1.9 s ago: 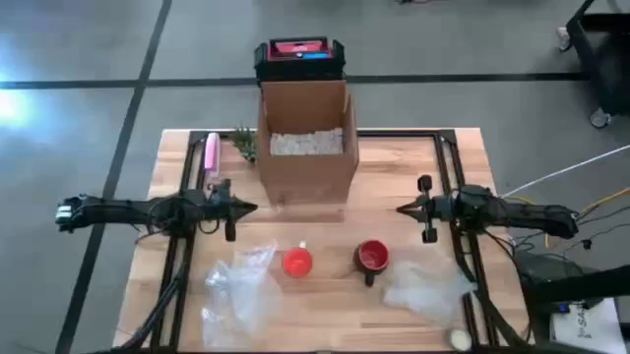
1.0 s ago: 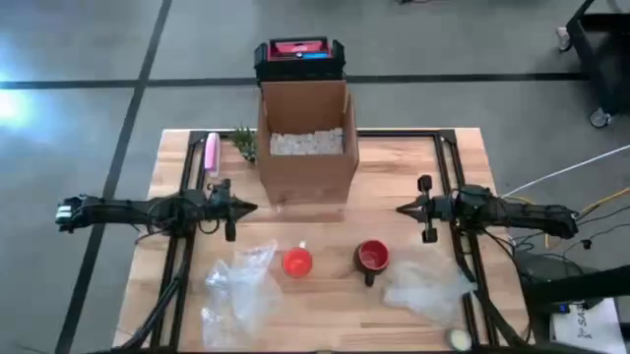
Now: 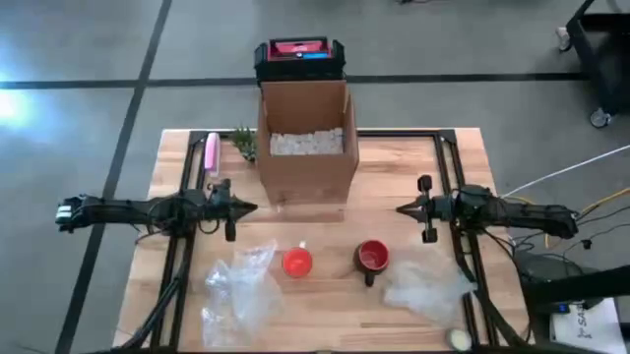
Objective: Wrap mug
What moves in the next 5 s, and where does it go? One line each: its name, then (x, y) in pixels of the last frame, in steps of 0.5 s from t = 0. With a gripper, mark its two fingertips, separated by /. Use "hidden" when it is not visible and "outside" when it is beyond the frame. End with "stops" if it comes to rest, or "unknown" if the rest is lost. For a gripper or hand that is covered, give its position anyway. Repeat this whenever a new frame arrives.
clear bubble wrap sheet: (239, 295) (239, 295) (239, 295) (239, 295) (240, 294) (242, 293) (257, 269) (267, 241) (269, 225) stops
open cardboard box: (307, 145) (307, 145) (307, 145) (307, 145) (307, 145) (307, 145) (307, 145) (299, 147) (285, 152) (282, 152) (282, 147)
small potted plant: (245, 145) (245, 145) (245, 145) (245, 145) (245, 145) (245, 145) (245, 145) (241, 143) (234, 139) (232, 139) (228, 139)
left gripper: (258, 206)/(258, 207) (258, 204)/(258, 206) (251, 211)/(251, 214) (248, 235)/(239, 243) (248, 253)/(235, 262) (247, 258)/(241, 263) (249, 245)/(247, 248) (251, 222)/(251, 225) (254, 204)/(253, 207) stops
right gripper: (396, 208)/(396, 210) (396, 208)/(396, 210) (402, 199)/(402, 201) (396, 200)/(396, 203) (389, 204)/(389, 207) (385, 205)/(385, 208) (368, 198)/(368, 201) (342, 196)/(344, 206) (318, 204)/(322, 224) (314, 218)/(316, 238) (323, 191)/(320, 209)

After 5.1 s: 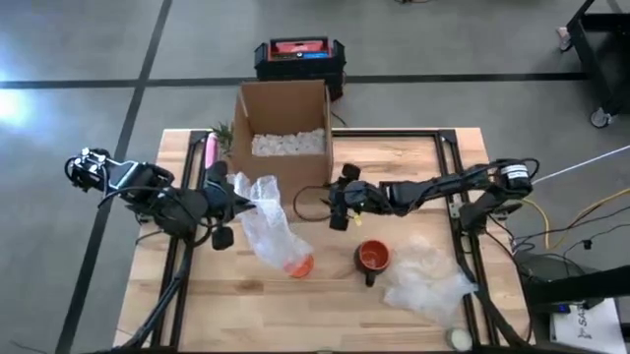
clear bubble wrap sheet: (270, 224) (269, 224) (271, 225) (277, 226) (284, 231) (288, 236) (290, 240) (292, 244) (295, 249) (295, 248) (288, 246)
left gripper: (256, 205)/(256, 207) (256, 204)/(256, 206) (258, 204)/(258, 207) (257, 206)/(257, 209) (250, 214)/(249, 217) (245, 225)/(242, 233) (246, 237)/(239, 253) (247, 247)/(238, 268) (251, 255)/(246, 264) (244, 260)/(241, 263) (237, 251)/(235, 254)
right gripper: (326, 184)/(321, 201) (317, 233)/(319, 253) (311, 241)/(311, 265) (319, 231)/(319, 241) (339, 214)/(339, 218) (352, 208)/(352, 212) (354, 213)/(354, 217) (355, 218)/(355, 221) (355, 219)/(355, 223) (353, 219)/(353, 223) (340, 225)/(342, 236)

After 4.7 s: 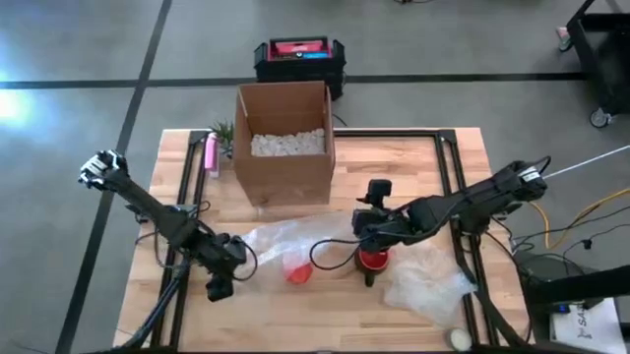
clear bubble wrap sheet: (293, 247) (284, 245) (281, 243) (285, 237) (293, 228) stops
black mug with red interior: (371, 260) (371, 260) (371, 260) (371, 260) (371, 260) (371, 260) (372, 260) (373, 260) (373, 261) (375, 269) (379, 280)
left gripper: (239, 261)/(236, 264) (236, 245)/(234, 248) (235, 238)/(234, 241) (230, 233)/(228, 236) (220, 224)/(219, 227) (213, 222)/(211, 225) (208, 225)/(206, 228) (211, 225)/(209, 228) (228, 237)/(226, 240) (241, 246)/(239, 249) (245, 247)/(243, 250)
right gripper: (352, 218)/(352, 222) (332, 230)/(334, 246) (322, 243)/(325, 255) (333, 244)/(335, 250) (354, 237)/(355, 242) (365, 235)/(366, 239) (363, 238)/(364, 242) (361, 240)/(362, 243) (357, 241)/(358, 245) (354, 247)/(355, 251) (353, 253)/(357, 261)

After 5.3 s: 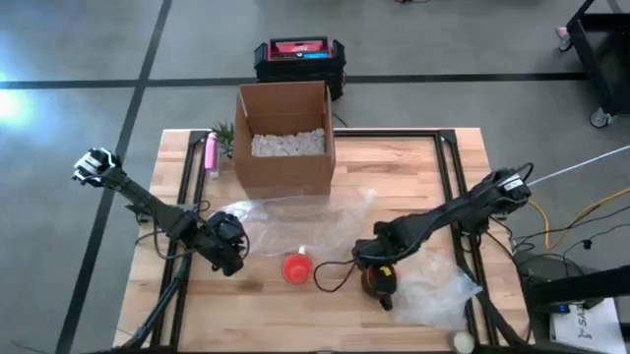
clear bubble wrap sheet: (298, 226) (298, 226) (296, 228) (294, 229) (292, 230) (290, 231) (287, 233) (291, 236) (295, 234) (303, 231) (303, 233)
left gripper: (245, 247)/(243, 250) (247, 239)/(245, 242) (244, 237)/(242, 240) (241, 235)/(239, 238) (240, 235)/(238, 238) (240, 235)/(238, 238) (239, 235)/(237, 238) (239, 235)/(237, 238) (239, 235)/(237, 238) (234, 233)/(232, 236) (241, 233)/(239, 236)
right gripper: (352, 252)/(359, 265) (334, 225)/(338, 243) (334, 226)/(338, 240) (334, 226)/(337, 236) (333, 223)/(335, 231) (332, 219)/(333, 225) (323, 219)/(325, 228) (336, 225)/(342, 236) (341, 217)/(344, 222) (346, 208)/(352, 225) (342, 229)/(345, 236)

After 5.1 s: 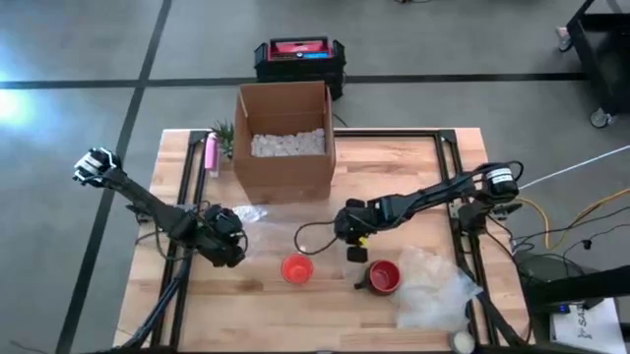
clear bubble wrap sheet: (302, 234) (304, 234) (305, 234) (305, 234) (305, 234) (305, 234) (303, 236) (300, 240) (293, 243) stops
black mug with red interior: (381, 277) (386, 280) (392, 282) (392, 279) (393, 275) (385, 264) (346, 237) (313, 222) (288, 226) (274, 231) (270, 235)
left gripper: (243, 233)/(241, 236) (241, 229)/(239, 232) (239, 225)/(237, 228) (241, 233)/(235, 240) (243, 241)/(233, 253) (246, 250)/(232, 265) (251, 259)/(241, 270) (255, 265)/(252, 268) (247, 258)/(244, 261) (240, 250)/(237, 253) (240, 248)/(237, 251)
right gripper: (341, 234)/(343, 238) (357, 231)/(361, 244) (374, 227)/(379, 250) (377, 246)/(381, 262) (379, 265)/(384, 275) (373, 271)/(378, 276) (338, 244)/(343, 249) (305, 229)/(310, 234) (278, 234)/(282, 239) (265, 237)/(270, 242) (269, 224)/(277, 239)

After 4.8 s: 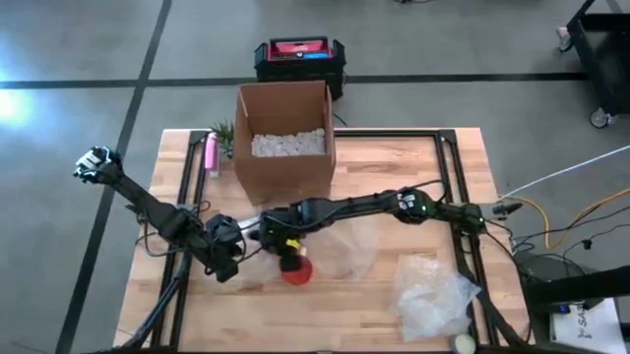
clear bubble wrap sheet: (293, 246) (293, 246) (293, 246) (293, 246) (284, 247) (268, 250) (265, 249) (264, 249) stops
left gripper: (240, 249)/(237, 252) (239, 246)/(236, 249) (243, 243)/(240, 246) (248, 239)/(245, 243) (252, 236)/(249, 241) (257, 235)/(254, 239) (262, 233)/(260, 238) (268, 231)/(266, 237) (272, 230)/(270, 236) (274, 230)/(273, 235) (276, 234)/(275, 238)
right gripper: (260, 231)/(268, 246) (282, 213)/(290, 229) (316, 218)/(325, 236) (336, 226)/(340, 235) (329, 229)/(331, 234) (288, 226)/(289, 230) (272, 229)/(274, 233) stops

